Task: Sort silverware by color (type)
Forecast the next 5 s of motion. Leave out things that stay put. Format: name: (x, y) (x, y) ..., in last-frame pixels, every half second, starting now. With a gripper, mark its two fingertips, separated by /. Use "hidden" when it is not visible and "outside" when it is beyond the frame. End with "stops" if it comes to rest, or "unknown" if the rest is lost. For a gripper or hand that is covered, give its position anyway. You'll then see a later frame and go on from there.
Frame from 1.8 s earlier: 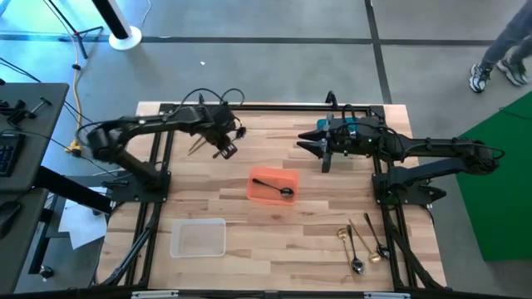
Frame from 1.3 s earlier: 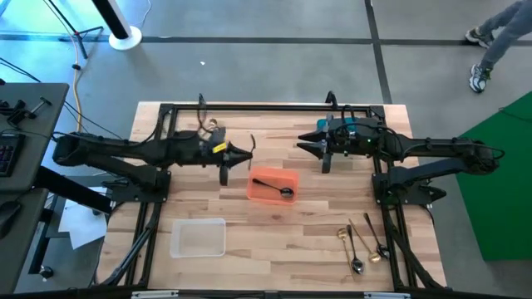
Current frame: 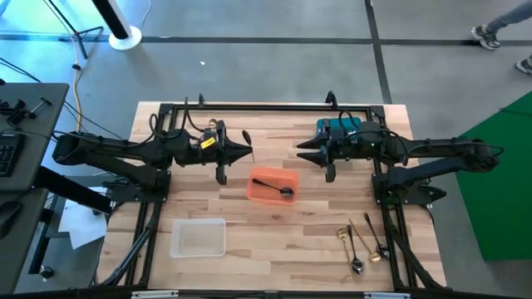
black spoon: (249, 145) (261, 148) (271, 150) (271, 149) (285, 147) (302, 145) (308, 145) (308, 146) (295, 157) (273, 176) (270, 181)
robot's left gripper: (253, 149)/(253, 149) (265, 156)/(265, 156) (273, 155)/(273, 155) (273, 153)/(273, 156) (253, 145)/(254, 156) (233, 137)/(234, 146) (233, 138)/(234, 147) (233, 137)/(234, 146) (233, 135)/(234, 144) stops
robot's right gripper: (297, 154)/(297, 147) (273, 154)/(273, 148) (267, 153)/(267, 147) (267, 151)/(267, 151) (281, 141)/(281, 141) (300, 142)/(300, 142) (304, 146)/(304, 146) (303, 147)/(303, 147) (284, 158)/(284, 158) (268, 177)/(268, 177) (269, 181)/(269, 181)

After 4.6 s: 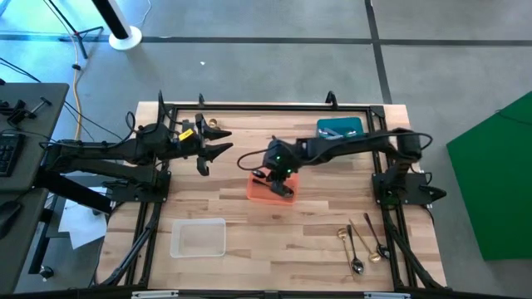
robot's right gripper: (268, 179)/(268, 179) (270, 182)/(270, 182) (270, 183)/(271, 182) (269, 183)/(270, 177) (299, 174)/(300, 166) (305, 160)/(305, 153) (307, 151)/(307, 142) (306, 152)/(306, 143) (306, 152)/(306, 143) (306, 152)/(306, 143) (308, 173)/(307, 167)

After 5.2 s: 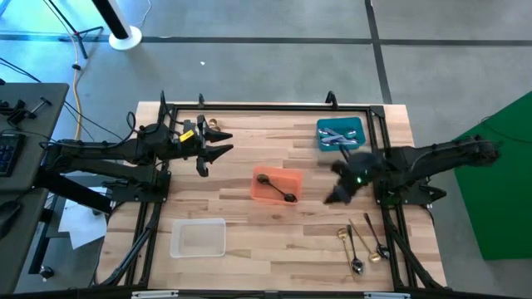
black spoon: (354, 253) (354, 253) (354, 253) (356, 253) (358, 253) (357, 252) (354, 248) (343, 223) (301, 179) (283, 158) (282, 157)
robot's right gripper: (325, 203)/(327, 200) (352, 243)/(359, 243) (354, 249)/(361, 248) (353, 250)/(361, 249) (359, 247)/(359, 247) (357, 249)/(357, 249) (357, 248)/(357, 248) (345, 226)/(345, 226) (297, 169)/(297, 169) (281, 156)/(281, 156) (282, 156)/(282, 156)

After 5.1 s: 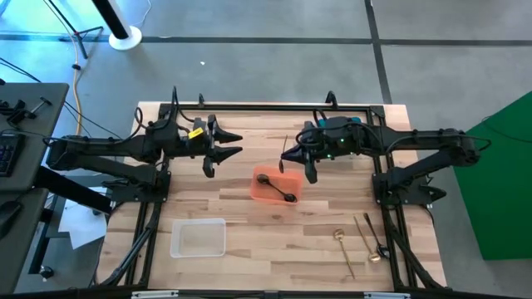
black spoon: (283, 157) (273, 163) (277, 178) (280, 183) stops
robot's left gripper: (243, 138)/(243, 148) (242, 134)/(242, 144) (229, 127)/(229, 138) (226, 126)/(226, 137) (226, 126)/(226, 137) (226, 126)/(226, 137) (227, 127)/(227, 138) (229, 129)/(229, 140) (237, 135)/(237, 145) stops
robot's right gripper: (282, 156)/(282, 156) (274, 162)/(274, 162) (279, 182)/(279, 182) (281, 186)/(281, 186) (280, 186)/(281, 186) (279, 189)/(281, 183) (286, 181)/(287, 174) (297, 165)/(298, 158) (296, 147)/(295, 139) stops

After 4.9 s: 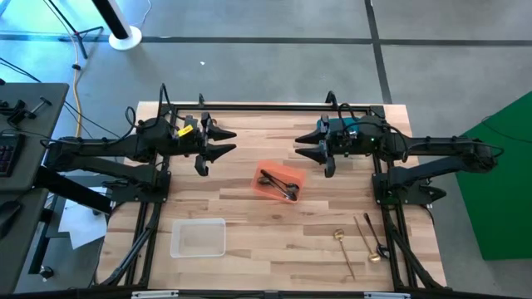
robot's right gripper: (296, 150)/(295, 141) (300, 168)/(300, 162) (348, 222)/(352, 218) (369, 231)/(375, 227) (372, 230)/(378, 227) (370, 230)/(376, 226) stops

